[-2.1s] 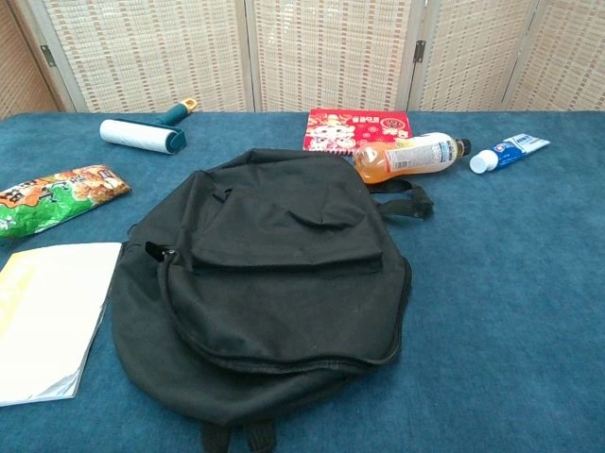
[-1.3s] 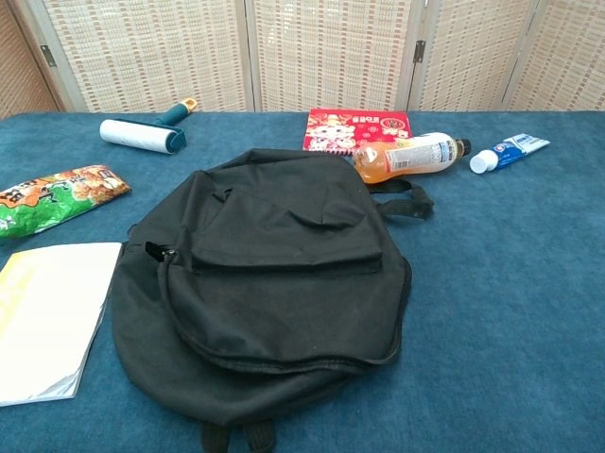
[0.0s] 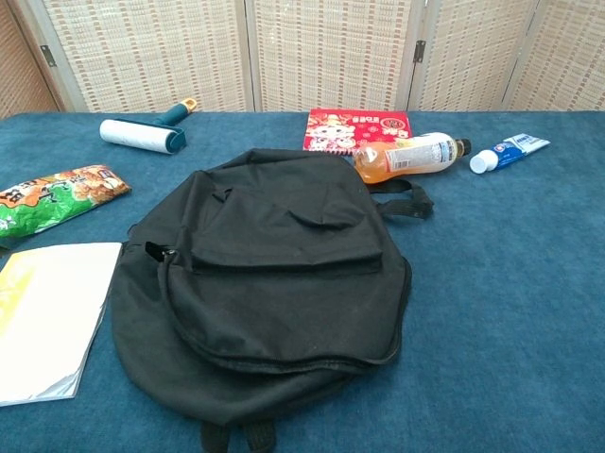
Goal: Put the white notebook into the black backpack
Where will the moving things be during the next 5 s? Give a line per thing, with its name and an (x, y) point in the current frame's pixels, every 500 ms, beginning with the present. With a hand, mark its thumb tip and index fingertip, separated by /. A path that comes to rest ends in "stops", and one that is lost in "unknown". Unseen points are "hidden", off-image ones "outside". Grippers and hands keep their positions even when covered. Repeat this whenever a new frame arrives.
white notebook with yellow stripe: (40, 321) (40, 321) (40, 321) (40, 321) (44, 320) (61, 313) (73, 304) (76, 299) (74, 298) (71, 296) (64, 293)
left robot hand: outside outside outside (0, 318)/(12, 276) (1, 314)/(26, 271) (9, 307)/(46, 264) (20, 299)/(61, 257) (29, 287)/(73, 248) (28, 286)/(69, 270) (21, 285)/(48, 287) (5, 284)/(26, 286)

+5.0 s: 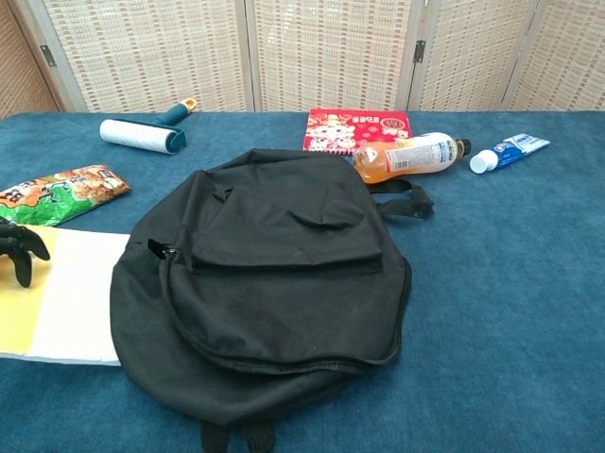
white notebook with yellow stripe: (64, 293) (34, 259) (19, 213) (13, 194) (9, 186) (10, 190) (12, 191) (12, 191) (12, 189) (27, 180) (80, 168)
black backpack: (259, 285) (259, 285) (259, 285) (259, 285) (259, 285) (259, 284) (258, 280) (258, 282) (256, 286) (256, 282) (254, 266)
left robot hand: (5, 284)/(26, 286) outside outside outside outside outside outside outside outside outside (16, 122)/(37, 99)
right robot hand: outside outside (603, 222)/(575, 112) (482, 356)/(387, 224) (363, 386)/(275, 273) (315, 358)/(251, 275) (311, 325)/(260, 270) (318, 290)/(276, 258) (298, 238)/(290, 224) (296, 177)/(292, 166) (277, 130)/(275, 120)

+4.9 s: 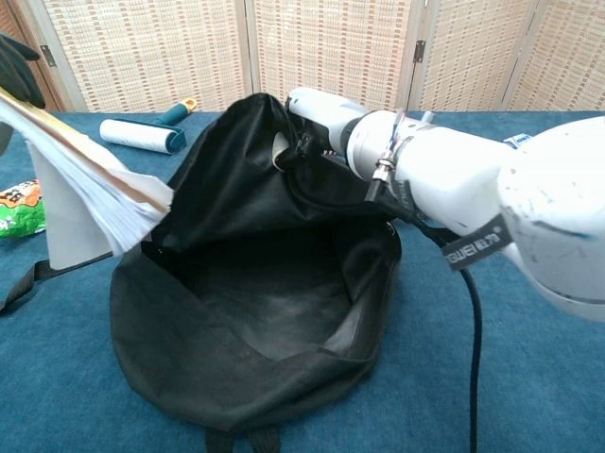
white notebook with yellow stripe: (72, 167) (113, 172) (219, 222) (263, 241) (238, 213) (243, 190) (254, 246) (246, 225) (242, 224) (246, 240) (237, 244)
black backpack: (254, 268) (251, 257) (248, 239) (244, 226) (241, 217) (233, 215) (234, 220) (236, 221) stops
left robot hand: (9, 123)/(27, 100) (43, 122)/(75, 96) (149, 164)/(166, 150) (194, 191)/(206, 178) (180, 193)/(194, 170) (192, 165)/(207, 147) (210, 231)/(218, 217) (210, 240)/(213, 226) (211, 250)/(213, 234) (215, 265)/(225, 240) (197, 262)/(225, 191)
right robot hand: (280, 134)/(278, 124) (264, 114)/(262, 104) (256, 83)/(256, 73) (254, 62)/(255, 53) (254, 47)/(258, 38) (249, 43)/(253, 34) (250, 52)/(252, 42) (254, 53)/(257, 42) (252, 57)/(254, 46) (251, 58)/(253, 47) (260, 58)/(262, 48)

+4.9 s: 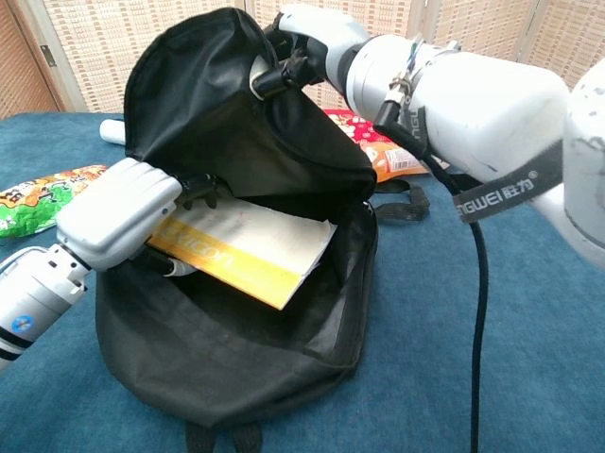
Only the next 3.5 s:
white notebook with yellow stripe: (238, 240) (233, 262) (232, 274) stops
black backpack: (236, 224) (238, 232) (238, 242) (239, 256) (243, 285) stops
left robot hand: (202, 262)/(230, 199) (176, 259)/(205, 161) (148, 250)/(170, 137) (90, 210)/(94, 91) (65, 216)/(74, 106) (22, 216)/(35, 117) outside outside
right robot hand: (259, 57)/(262, 46) (262, 63)/(263, 53) (265, 79)/(265, 68) (265, 108)/(259, 91) (302, 232)/(262, 129) (427, 198)/(373, 89) (603, 175)/(575, 65) outside

